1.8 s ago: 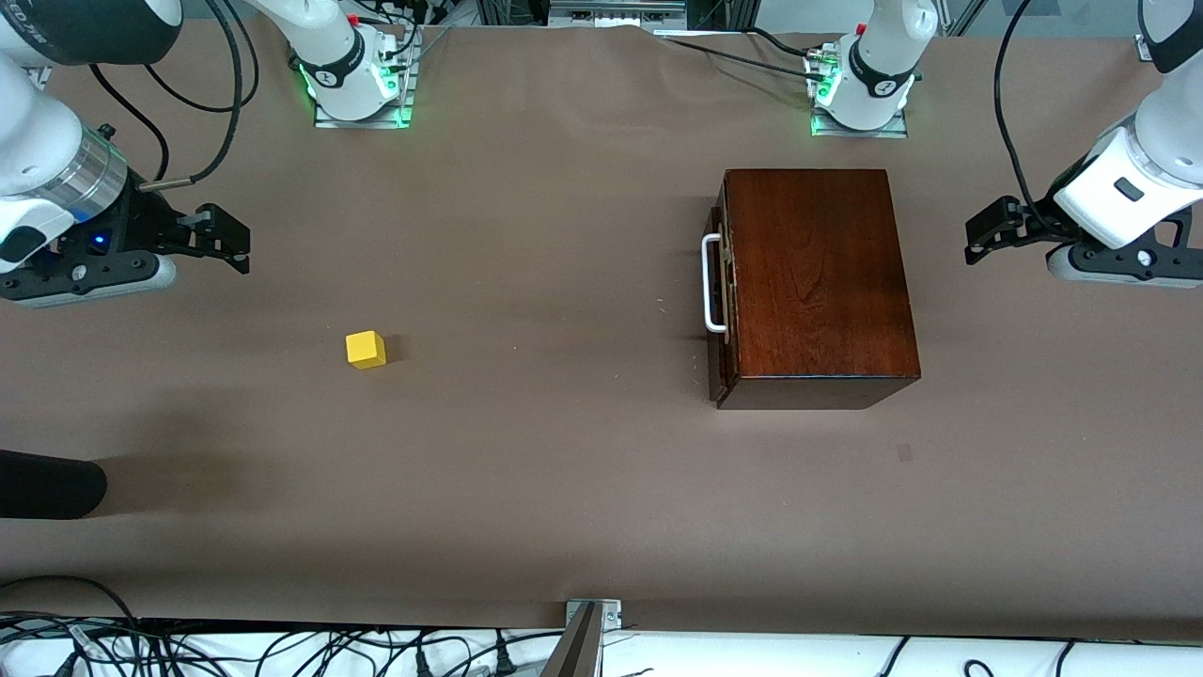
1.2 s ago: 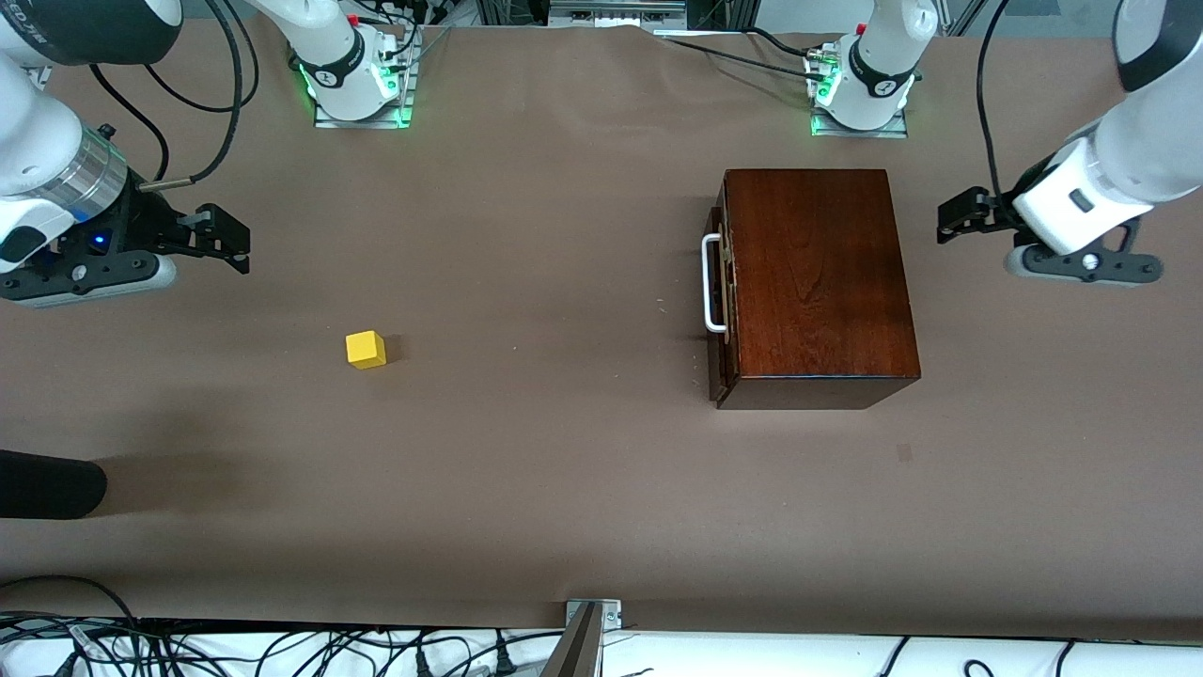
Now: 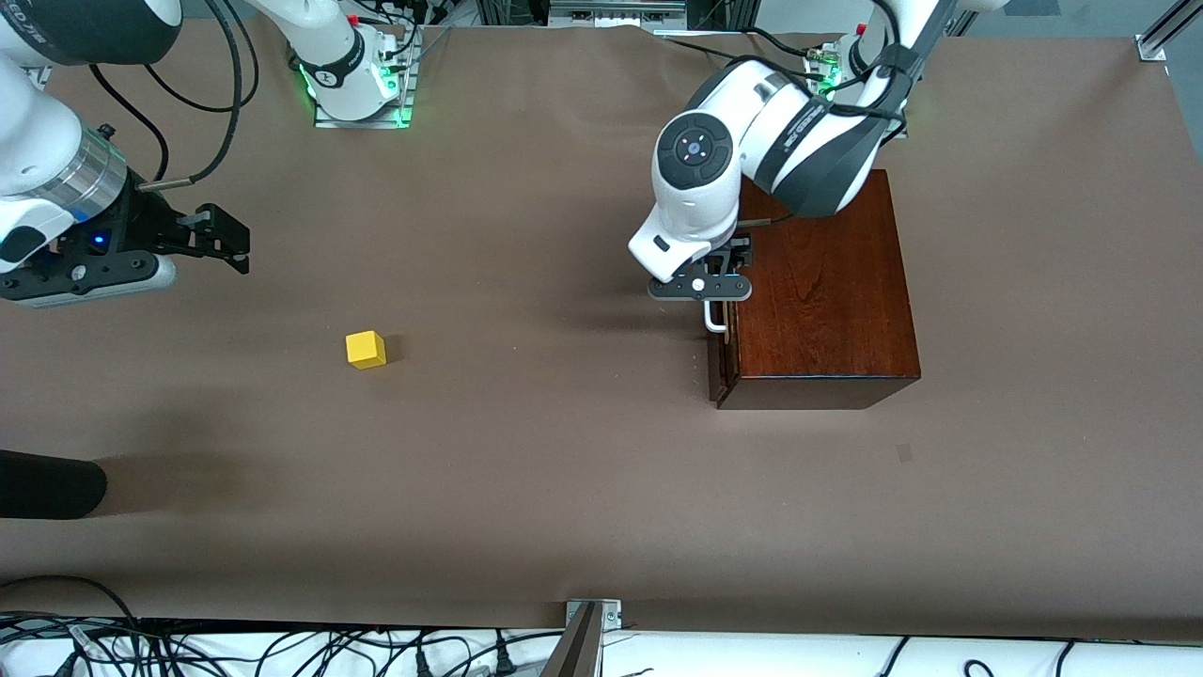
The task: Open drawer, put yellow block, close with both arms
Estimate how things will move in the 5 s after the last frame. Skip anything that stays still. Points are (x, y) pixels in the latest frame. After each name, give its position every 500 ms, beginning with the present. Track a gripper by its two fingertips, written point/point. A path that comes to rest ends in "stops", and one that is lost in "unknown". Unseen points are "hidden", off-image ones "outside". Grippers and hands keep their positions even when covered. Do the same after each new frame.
wooden drawer with white handle: (799, 284) (799, 284) (799, 284) (799, 284) (796, 284) (782, 284) (763, 284) (746, 284) (735, 284) stops
robot's left gripper: (671, 261)/(729, 261) (668, 272)/(722, 270) (662, 269)/(714, 266) (663, 280)/(714, 276) (654, 284)/(705, 279) (642, 284)/(693, 280) (616, 283)/(666, 279) (599, 281)/(649, 278) (589, 280)/(640, 278) (587, 272)/(638, 270) (581, 266)/(635, 263)
robot's right gripper: (163, 280)/(242, 268) (163, 280)/(242, 268) (165, 280)/(244, 267) (175, 280)/(254, 266) (193, 287)/(270, 272) (239, 323)/(308, 308) (293, 371)/(355, 355) (331, 393)/(385, 379) (328, 370)/(379, 358) (329, 356)/(378, 346) (342, 350)/(377, 343)

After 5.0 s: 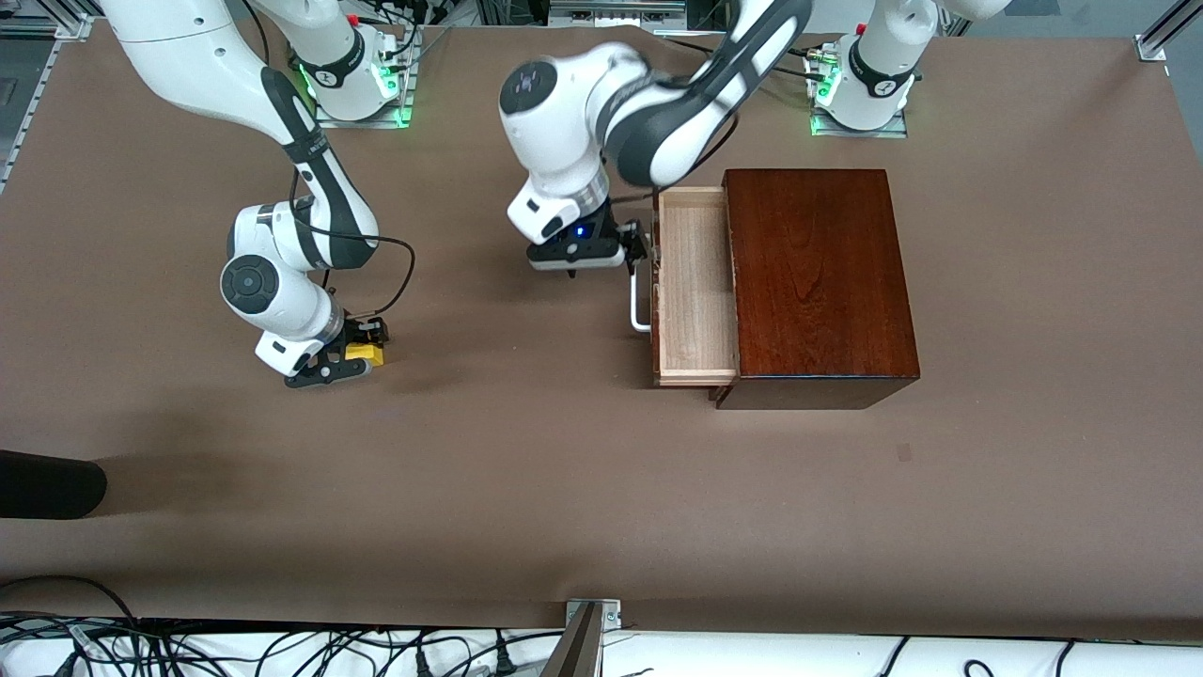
yellow block: (367, 350) (363, 355) (397, 340) (518, 296) (639, 252) (702, 238) (691, 256) (684, 264) stops
robot's left gripper: (581, 267)/(634, 264) (670, 236)/(738, 231) (834, 272)/(910, 277) (957, 268)/(1034, 270) (975, 269)/(1050, 270) (974, 267)/(1048, 267) (974, 267)/(1048, 267) (974, 266)/(1048, 267) (974, 266)/(1048, 267) (973, 264)/(1047, 265) (969, 258)/(1044, 259)
robot's right gripper: (341, 350)/(378, 343) (343, 355)/(372, 349) (382, 339)/(414, 324) (545, 264)/(570, 238) (675, 231)/(685, 204) (692, 260)/(691, 232) (682, 272)/(680, 245) (676, 277)/(674, 250) (674, 282)/(672, 251) (683, 286)/(685, 238) (582, 329)/(609, 272)

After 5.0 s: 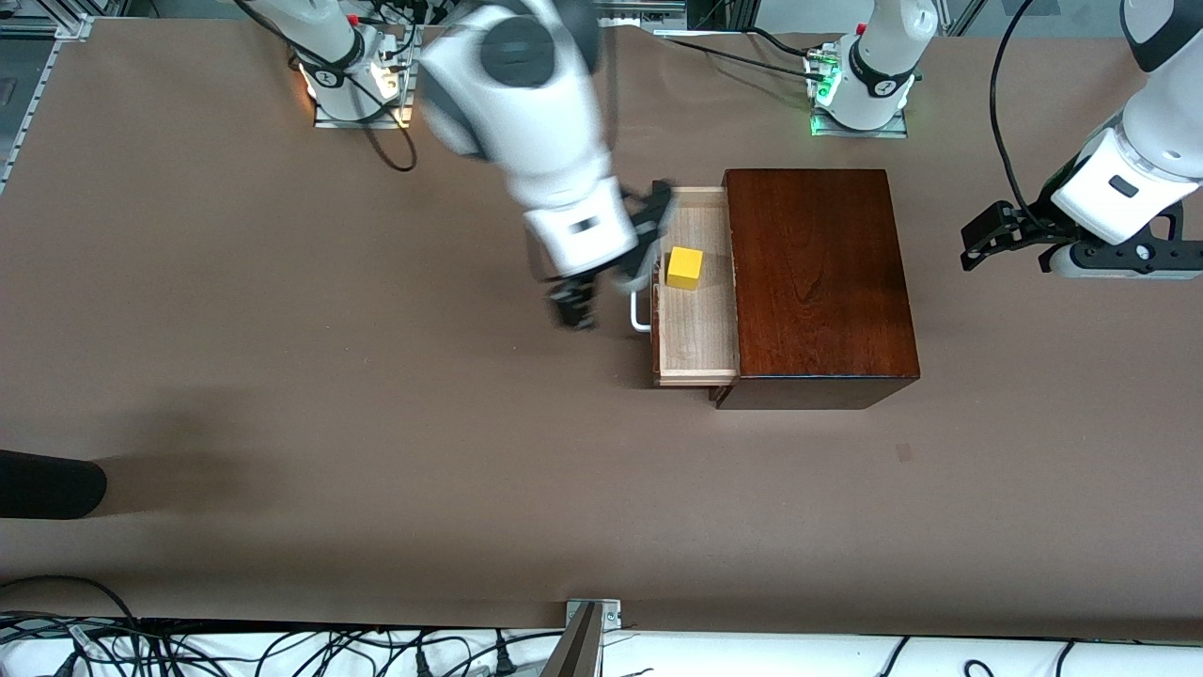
yellow block: (684, 267) (684, 267) (684, 267) (684, 267) (684, 267) (684, 267) (693, 268) (711, 269) (720, 269) hidden hidden
wooden drawer with white handle: (729, 284) (729, 284) (729, 284) (729, 284) (729, 284) (729, 284) (739, 284) (760, 284) (782, 284) (799, 284) (799, 284)
robot's left gripper: (970, 258)/(1045, 259) (953, 236)/(1029, 241) (850, 185)/(909, 224) (700, 213)/(734, 268) (610, 243)/(617, 299) (619, 239)/(610, 289) (646, 240)/(636, 289) (664, 242)/(657, 292) (701, 242)/(698, 294) (707, 244)/(707, 296) (688, 217)/(712, 269)
robot's right gripper: (589, 326)/(616, 269) (359, 336)/(419, 279) (197, 261)/(275, 225) (150, 241)/(229, 221) (114, 245)/(195, 227) (129, 251)/(209, 231) stops

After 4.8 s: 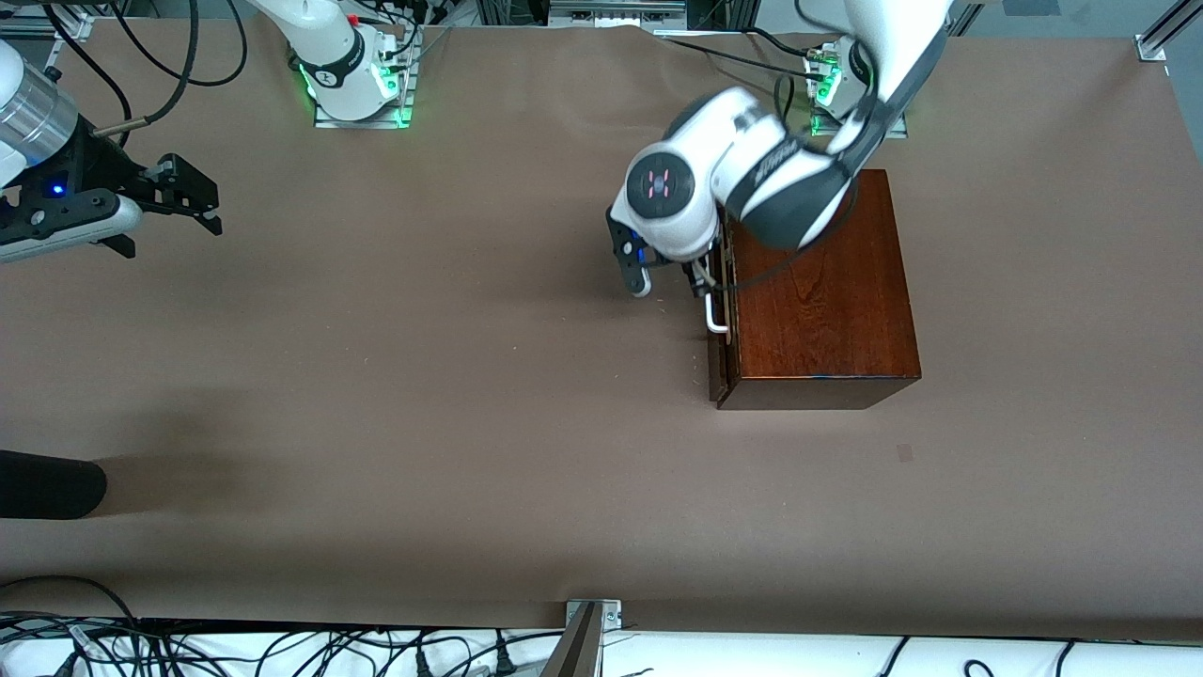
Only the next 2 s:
robot's left gripper: (689, 226)/(705, 279) (737, 224)/(786, 269) (895, 267)/(968, 298) (985, 254)/(1062, 256) (981, 254)/(1056, 253)

